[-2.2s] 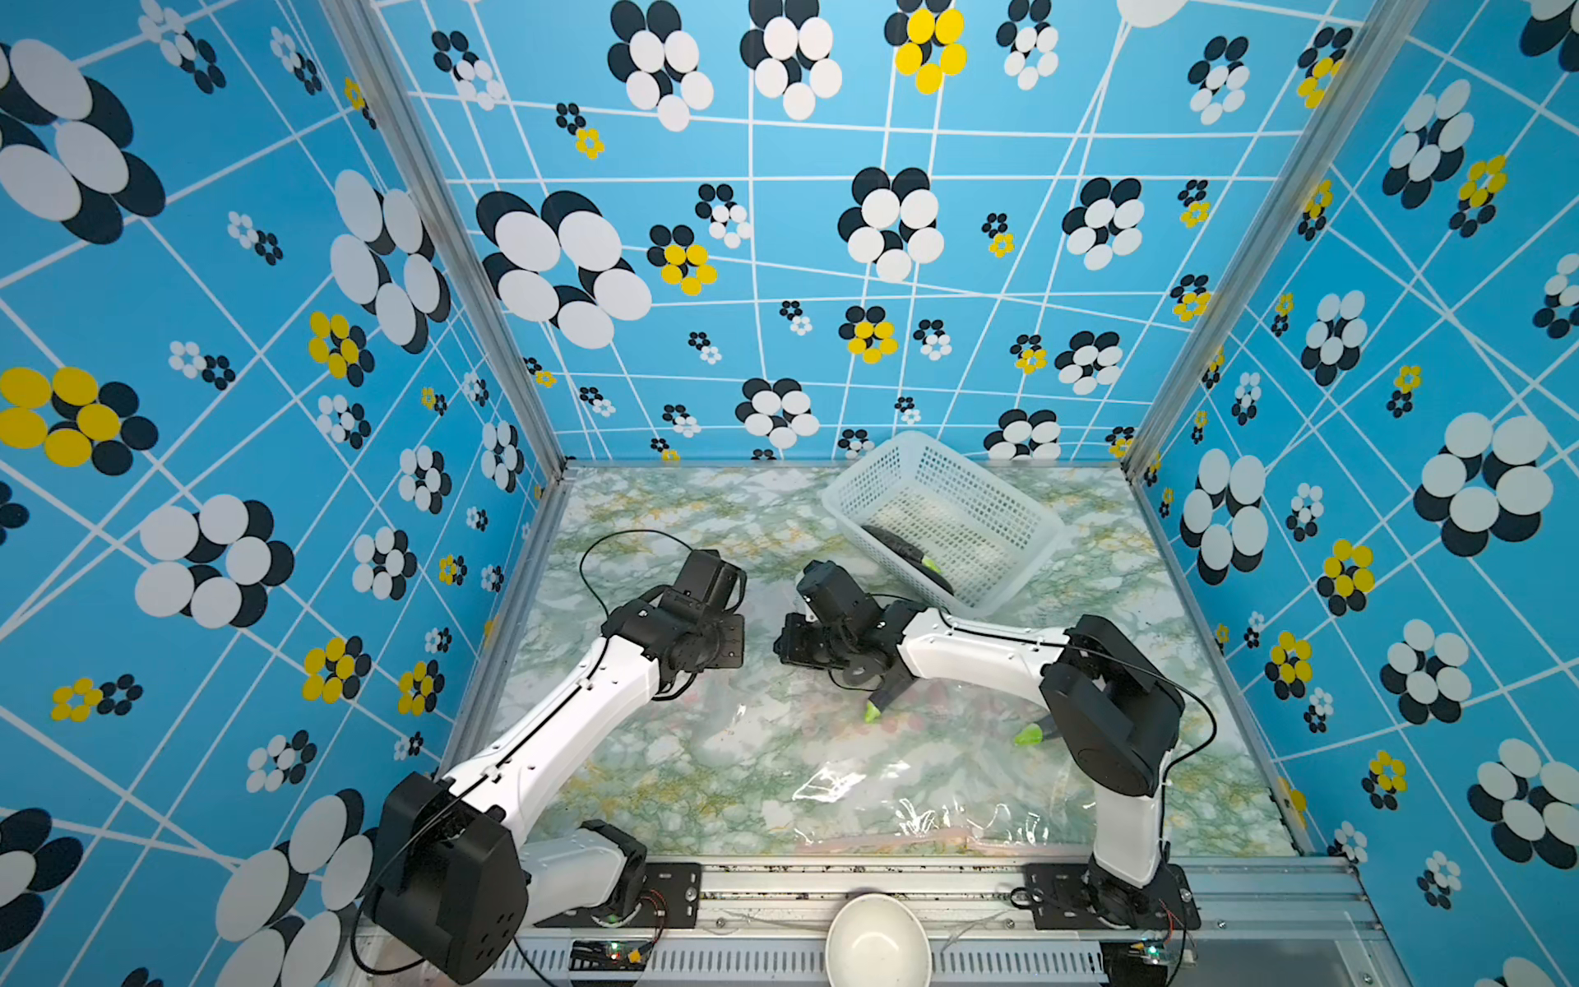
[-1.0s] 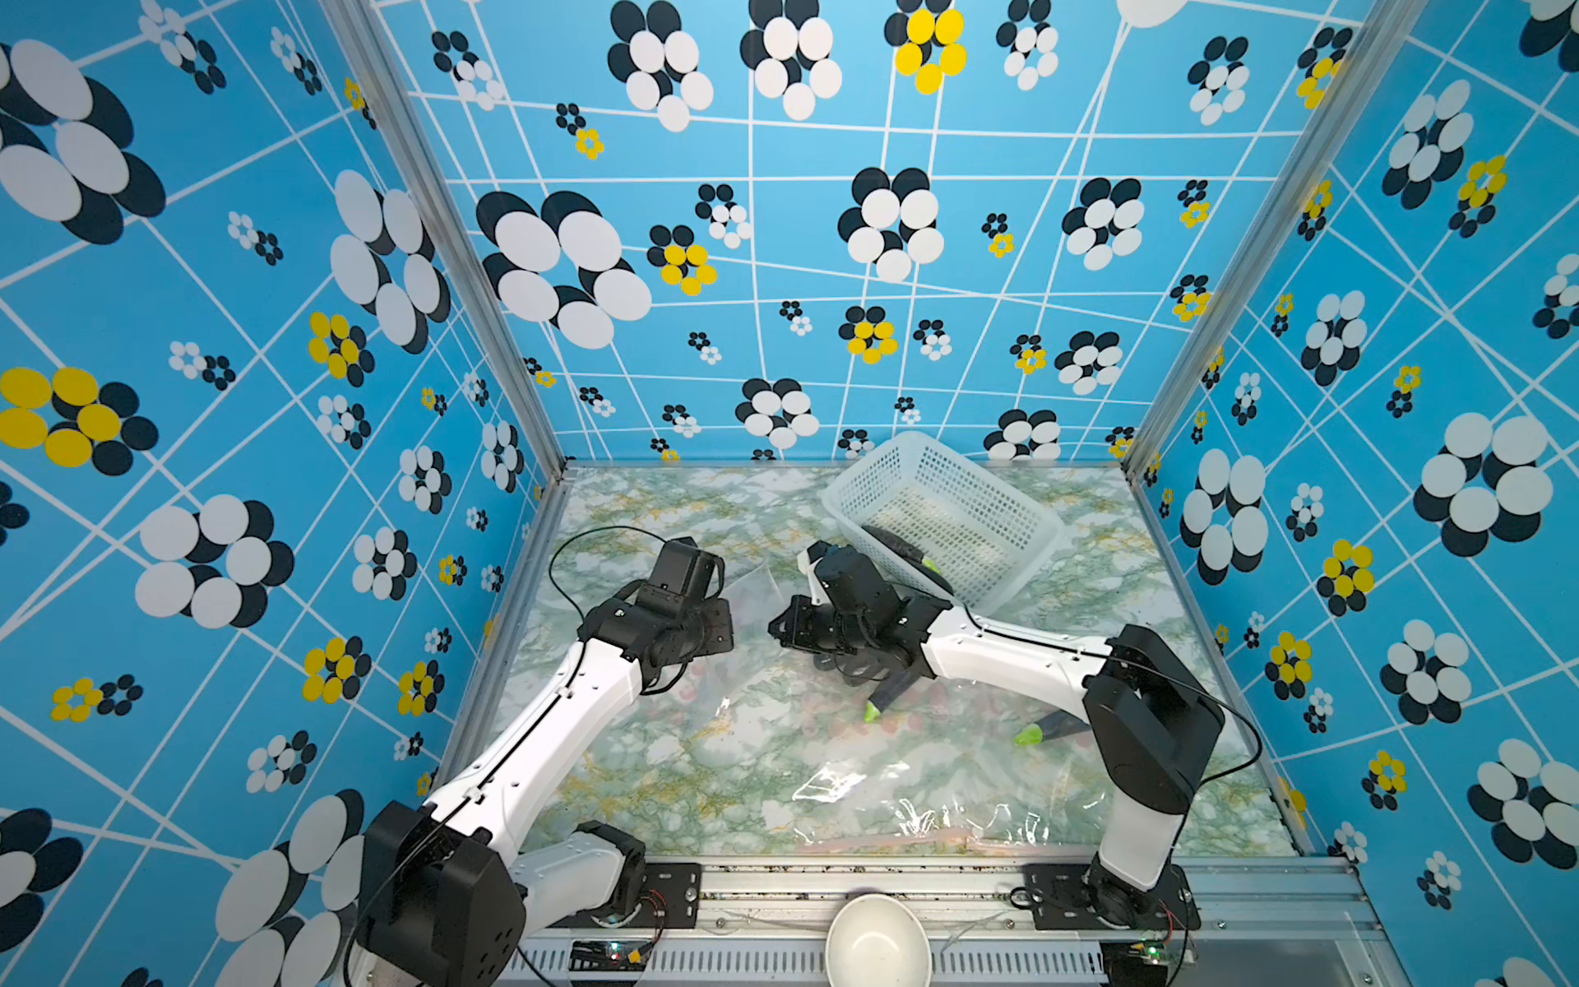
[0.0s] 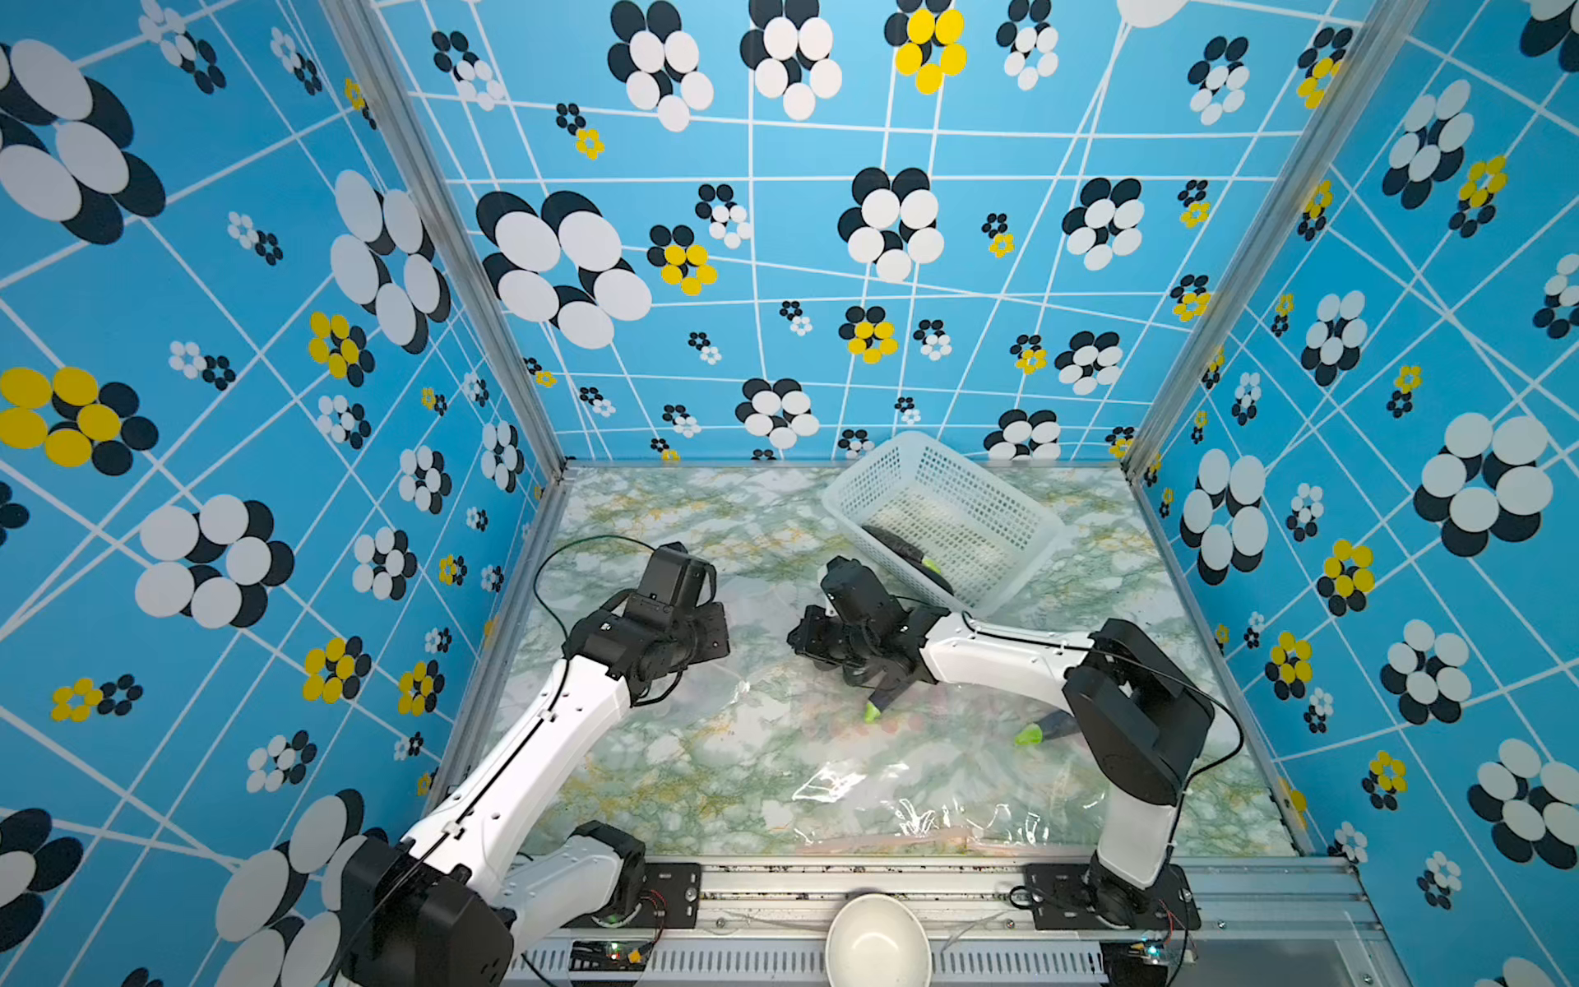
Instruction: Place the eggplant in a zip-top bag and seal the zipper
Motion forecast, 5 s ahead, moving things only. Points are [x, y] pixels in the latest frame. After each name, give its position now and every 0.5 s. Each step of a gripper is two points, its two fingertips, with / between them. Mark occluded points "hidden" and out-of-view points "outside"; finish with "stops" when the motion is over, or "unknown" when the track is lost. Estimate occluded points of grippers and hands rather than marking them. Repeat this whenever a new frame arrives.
dark eggplant with green stem: [918, 563] [918, 563] [918, 563] [918, 563] [926, 561] [934, 559] [941, 556] [947, 549] stops
robot's right gripper: [789, 638]/[792, 639] [799, 611]/[825, 615] [918, 530]/[956, 535] [918, 545]/[951, 541] [900, 559]/[928, 555] [914, 552]/[938, 550] [921, 549]/[941, 548] [930, 534]/[948, 534] stops

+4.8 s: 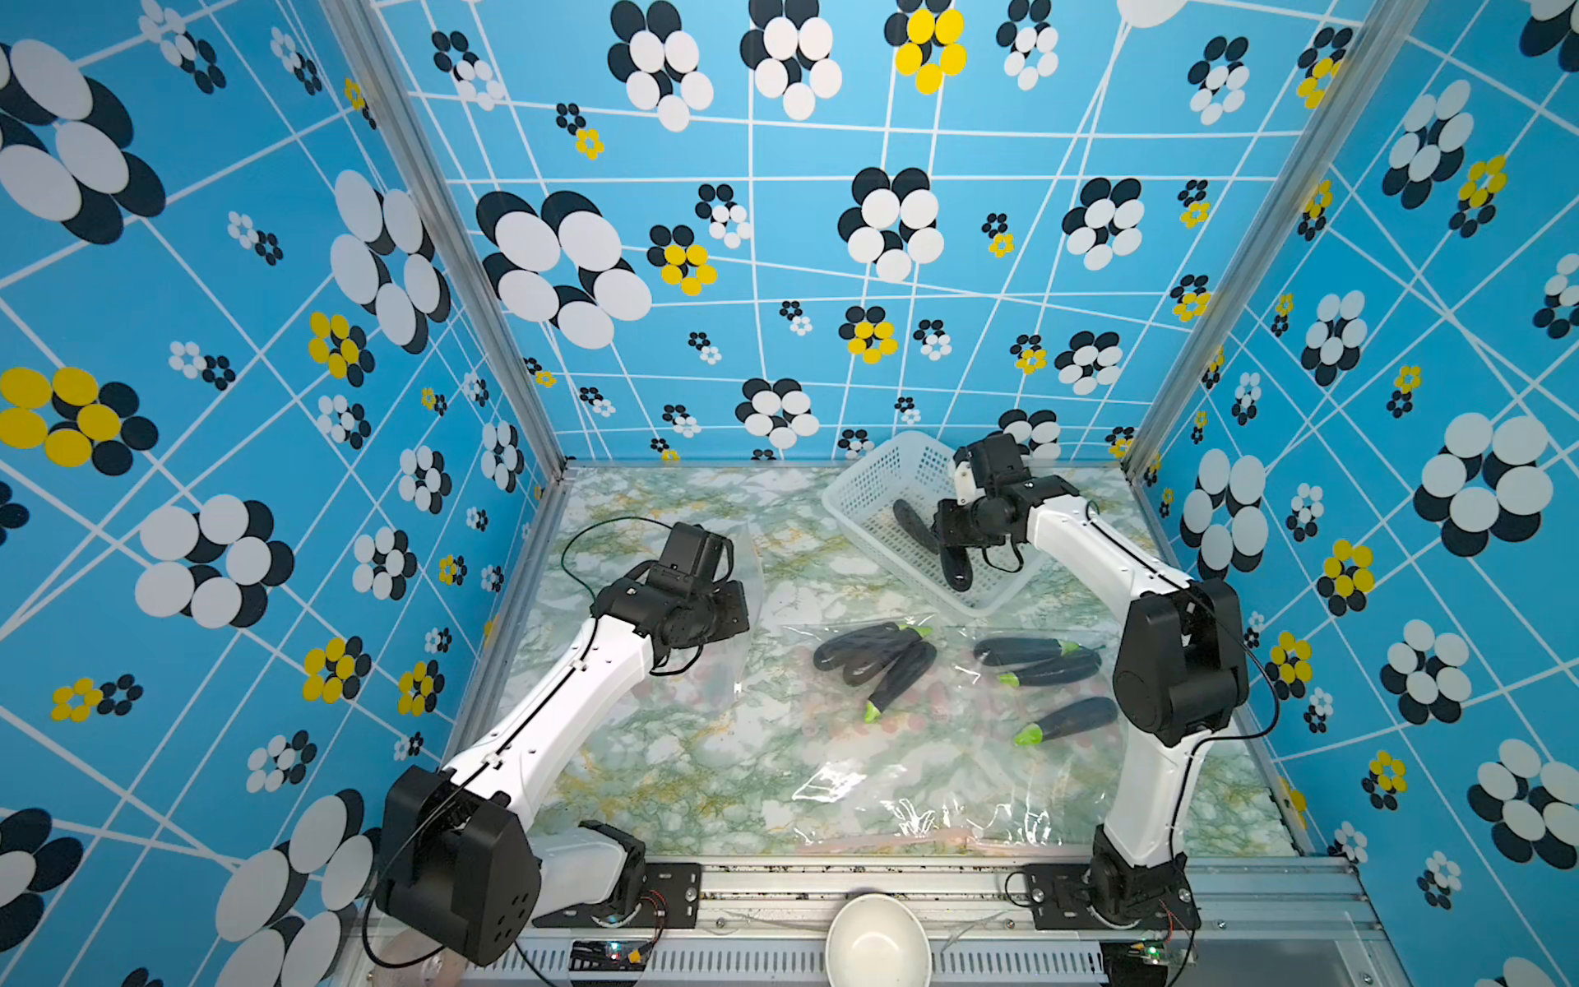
dark eggplant with green stem: [952, 545] [933, 535] [842, 557] [783, 570] [775, 570] [765, 572] [760, 580] [740, 610] [733, 615] stops
robot's right gripper: [933, 531]/[950, 532] [916, 513]/[932, 516] [800, 541]/[815, 544] [770, 548]/[785, 550] [763, 549]/[780, 550] [748, 560]/[780, 557] [749, 560]/[785, 555] [743, 566]/[779, 558] [862, 502]/[894, 504] [906, 521]/[936, 522] [906, 531]/[933, 531]

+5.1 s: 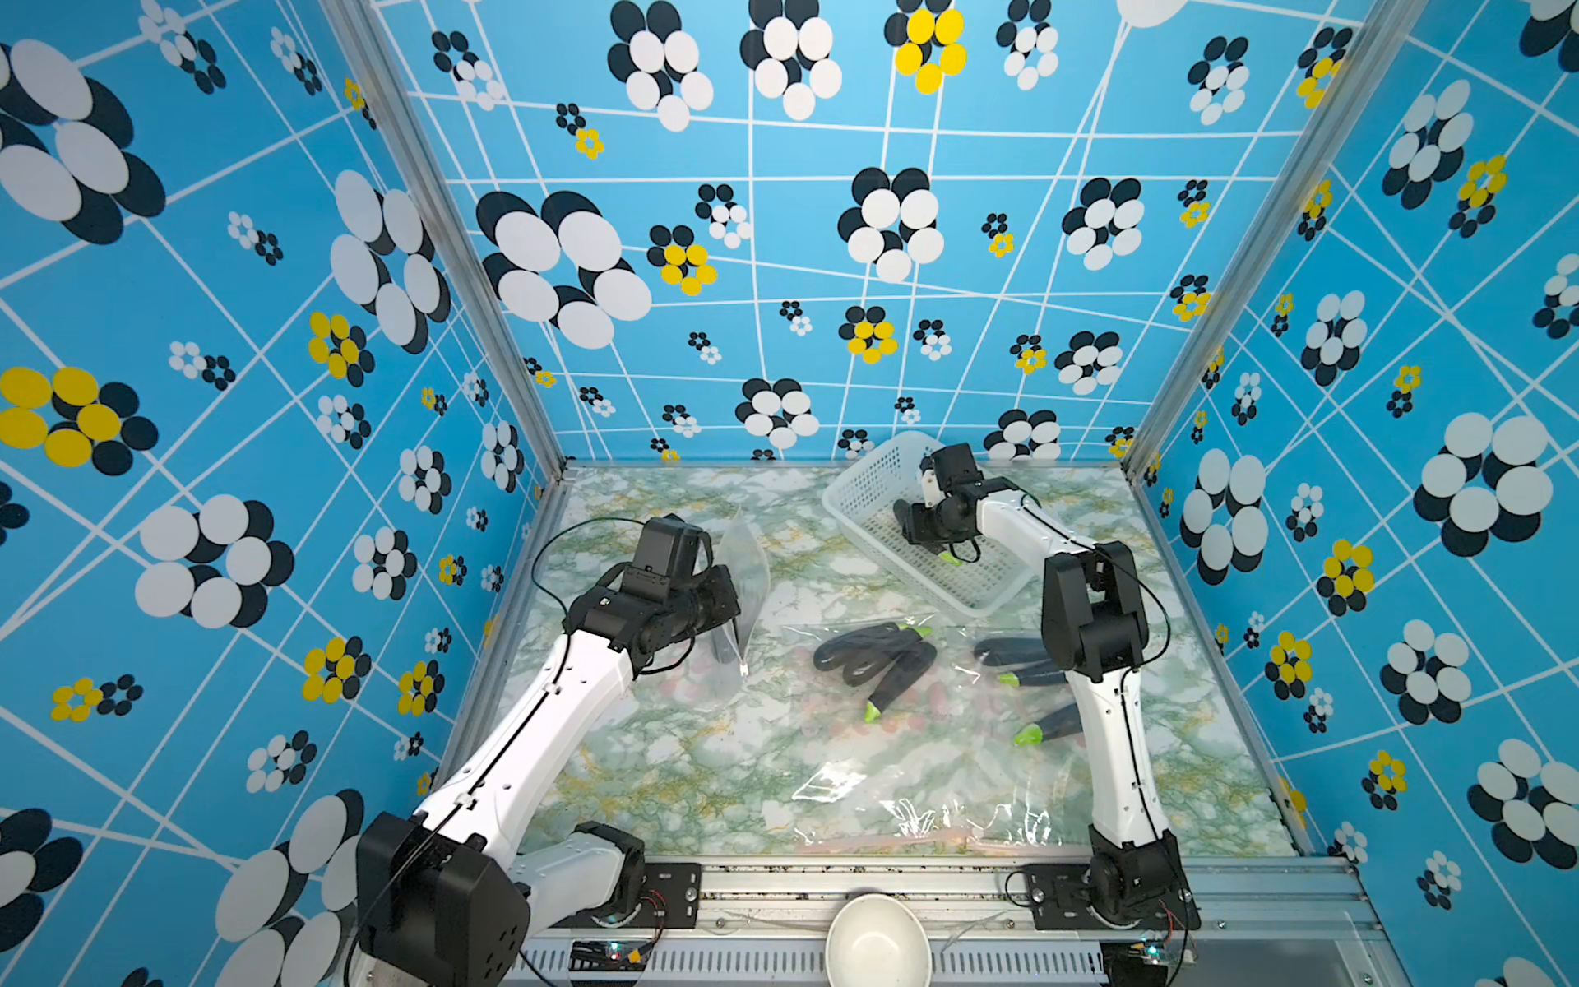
dark eggplant with green stem: [920, 531] [925, 531] [928, 531] [934, 517] [941, 496] [905, 487] [807, 507] [761, 521] [749, 539] [743, 567] [738, 597]
robot's right gripper: [905, 532]/[931, 531] [912, 531]/[930, 529] [916, 529]/[930, 528] [921, 526]/[934, 525] [928, 489]/[942, 489] [910, 467]/[923, 469] [784, 497]/[795, 498] [745, 510]/[755, 513] [735, 529]/[748, 531] [743, 527]/[770, 526] [747, 538]/[775, 535]

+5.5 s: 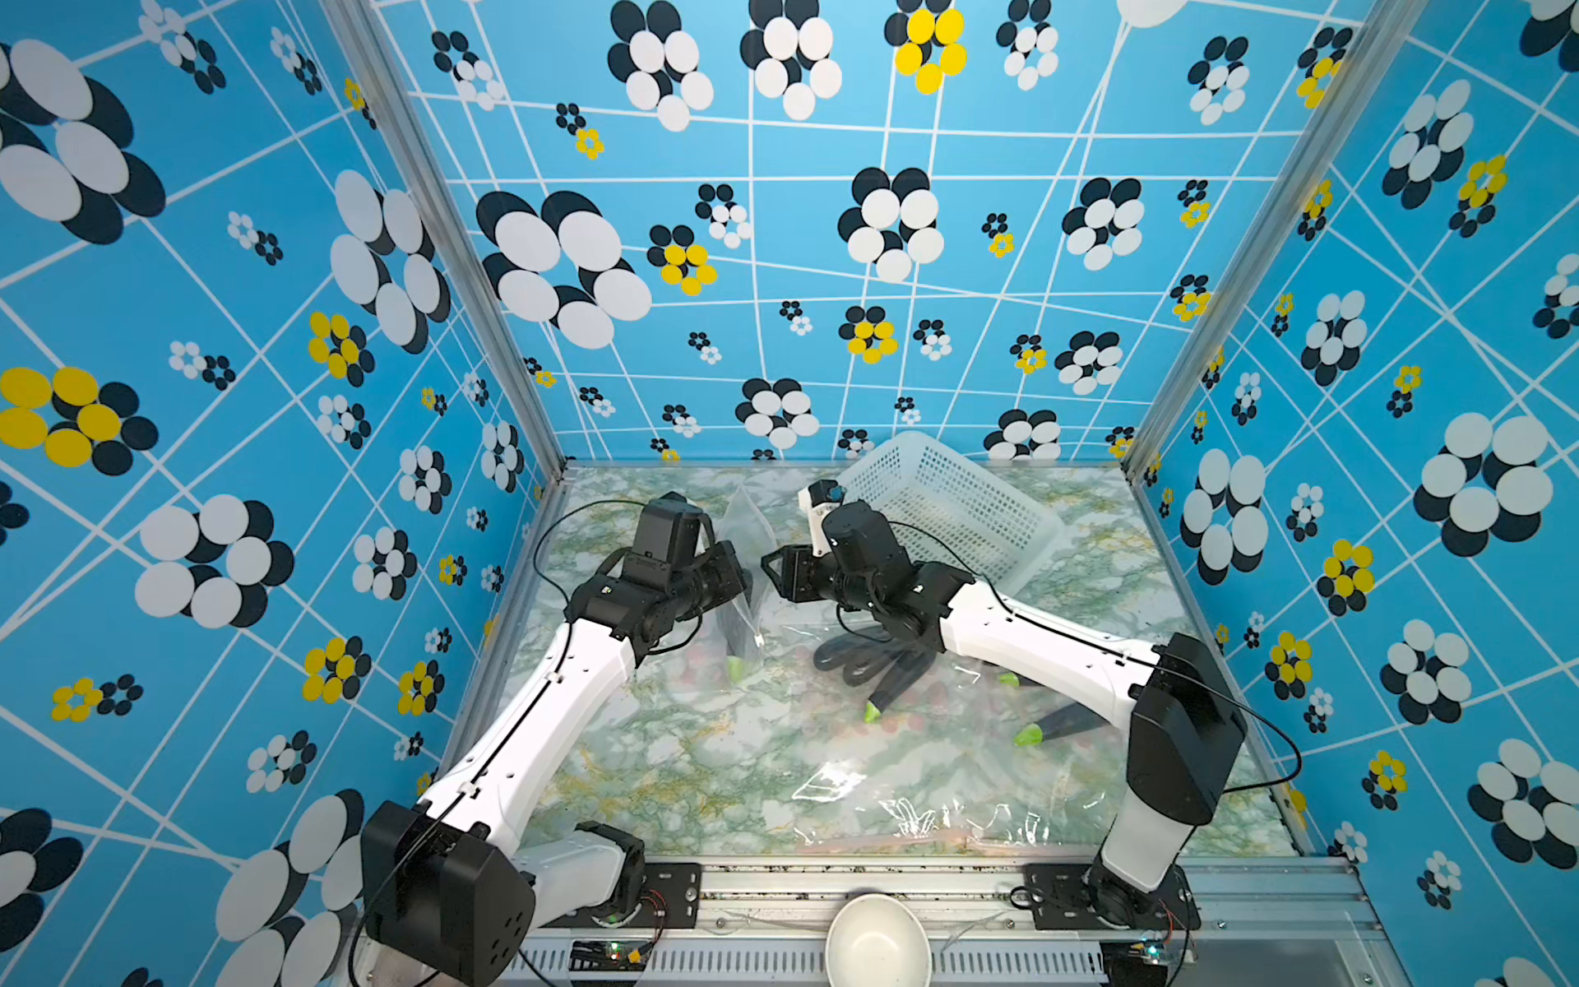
clear zip-top bag: [720, 607] [726, 604] [732, 601] [740, 595] [760, 579] [772, 559] [775, 541] [785, 520] [787, 515] [790, 512] [794, 529]
dark eggplant with green stem: [730, 614] [734, 616] [739, 616] [746, 614] [766, 604] [775, 589] [776, 577] [797, 570] [794, 565] [794, 562] [784, 592]
dark eggplant with green stem: [733, 627] [738, 629] [743, 631] [748, 625] [766, 612] [772, 594] [773, 584] [789, 577] [787, 572] [786, 569] [777, 600]
robot's left gripper: [736, 569]/[736, 569] [740, 569]/[740, 569] [742, 569]/[742, 569] [744, 560]/[744, 560] [720, 549]/[747, 541] [687, 531]/[730, 527] [678, 543]/[725, 558] [733, 585]/[776, 621] [737, 555]/[766, 572] [741, 546]/[764, 558] [748, 547]/[748, 547]
robot's right gripper: [762, 562]/[786, 561] [756, 551]/[772, 551] [762, 554]/[766, 554] [765, 552]/[765, 552] [766, 537]/[767, 537] [767, 523]/[768, 523] [780, 499]/[781, 499] [786, 475]/[787, 476] [787, 471]/[788, 471] [792, 457]/[792, 457] [797, 465]/[802, 468]

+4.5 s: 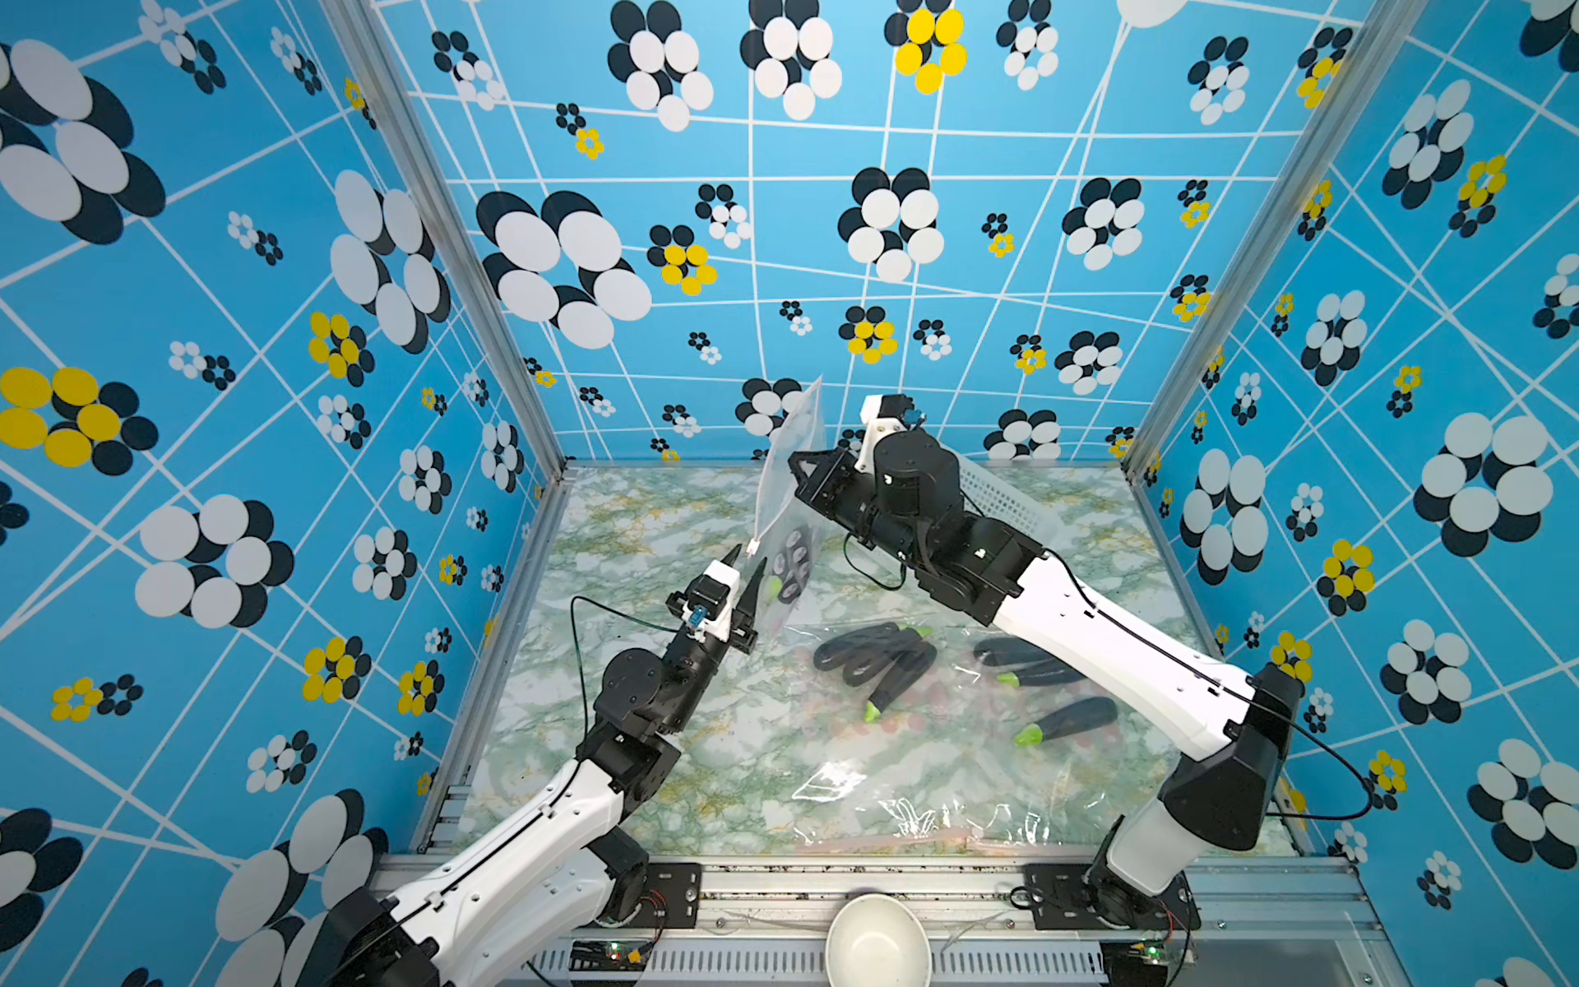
clear zip-top bag: [789, 511] [794, 526] [785, 583] [805, 624] [815, 638] [817, 635] [821, 632] [818, 638] stops
dark eggplant with green stem: [794, 560] [787, 587] [748, 661] [778, 689] [789, 699] [786, 695] [789, 689] [785, 696] [779, 702] stops
dark eggplant with green stem: [787, 568] [780, 595] [738, 669] [762, 694] [771, 704] [770, 700] [774, 694] [768, 701] [762, 707] stops
robot's left gripper: [741, 547]/[764, 558] [749, 547]/[749, 548] [752, 541]/[752, 541] [779, 593]/[779, 593] [781, 595]/[781, 595] [782, 595]/[782, 595] [764, 601]/[776, 618] [777, 572]/[788, 595] [797, 585]/[800, 593] stops
robot's right gripper: [792, 457]/[792, 457] [796, 463]/[798, 465] [858, 490]/[889, 486] [834, 580]/[852, 522] [815, 618]/[819, 553] [807, 588]/[808, 580] [816, 588]/[816, 587] [821, 599]/[821, 598] [818, 596]/[818, 595] [812, 600]/[813, 569] [799, 593]/[797, 567]

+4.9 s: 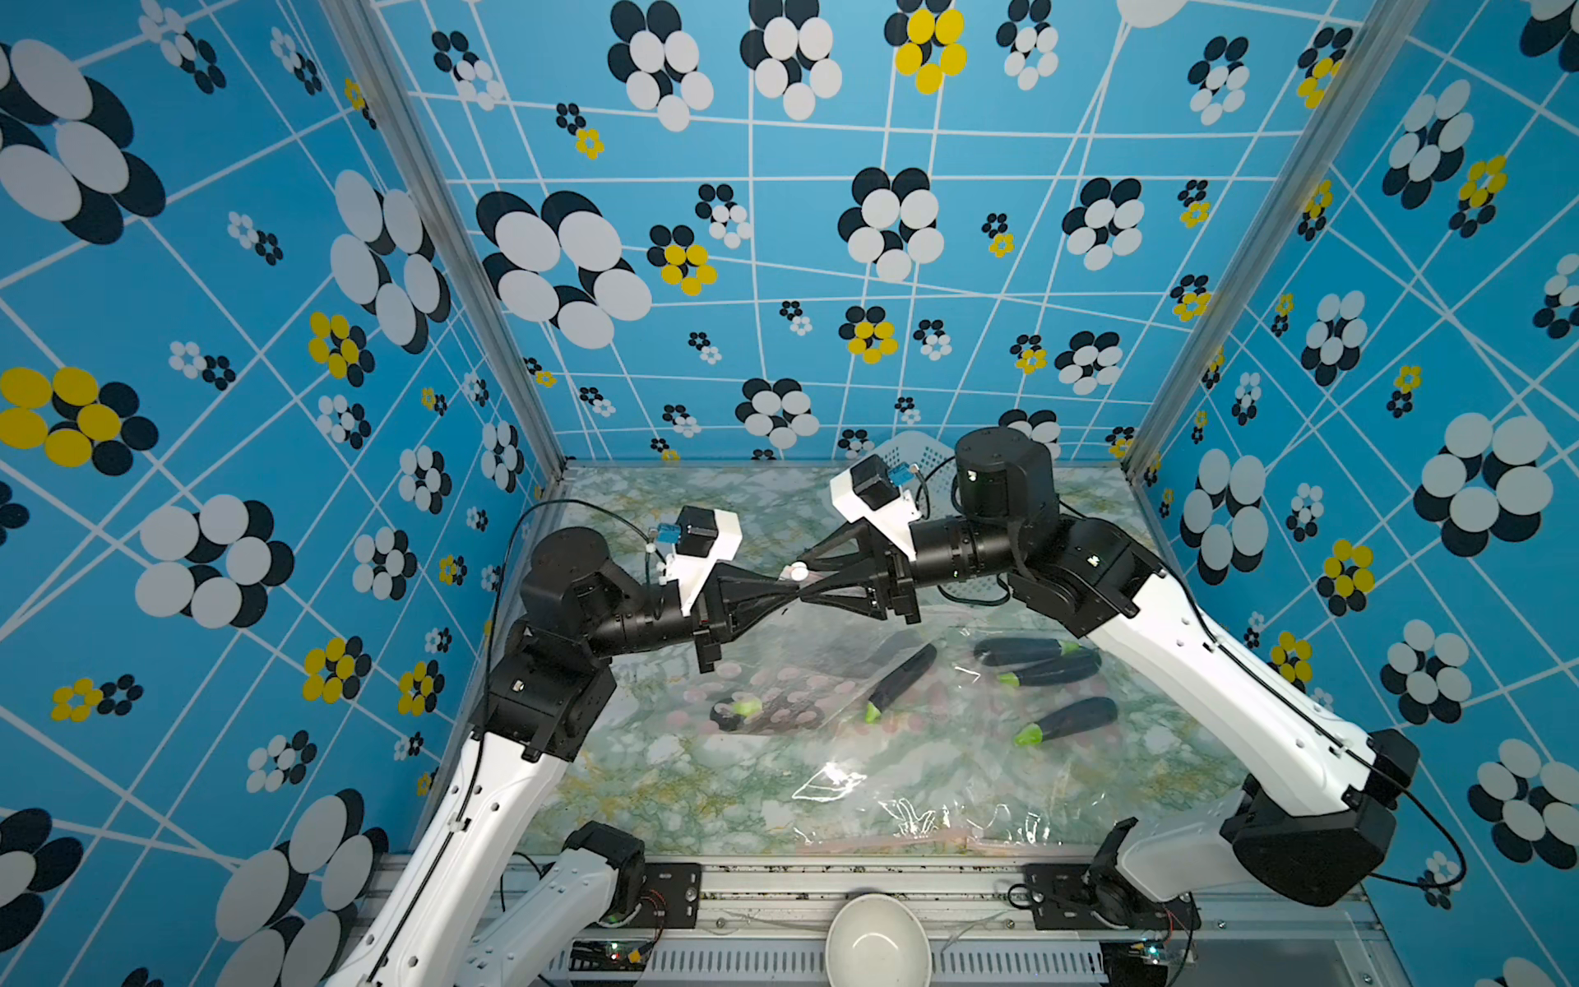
clear zip-top bag: [812, 644] [812, 646] [818, 648] [822, 649] [824, 650] [826, 651] [854, 656] [861, 658] [852, 659] [821, 652] [813, 632]
dark eggplant with green stem: [772, 711] [772, 711] [777, 711] [779, 710] [778, 709] [777, 708] [806, 711] [817, 708] [812, 717] [805, 711] [800, 686]
dark eggplant with green stem: [755, 716] [755, 716] [760, 716] [762, 715] [761, 713] [760, 711] [791, 715] [802, 713] [797, 720] [790, 716] [786, 691]
robot's left gripper: [799, 590]/[799, 590] [802, 592]/[802, 592] [803, 593]/[803, 593] [796, 580]/[800, 594] [796, 582]/[796, 583] [784, 574]/[784, 574] [779, 544]/[799, 589] [813, 551]/[825, 586] [818, 573]/[818, 574] [802, 565]/[802, 566] [796, 555]/[796, 556]
robot's right gripper: [800, 595]/[799, 565] [796, 587]/[795, 573] [796, 586]/[796, 581] [797, 587]/[796, 582] [801, 581]/[801, 576] [839, 587]/[839, 583] [854, 589]/[854, 585] [853, 593]/[853, 588] [853, 594]/[854, 590] [870, 608]/[871, 595] [874, 589]/[882, 555]

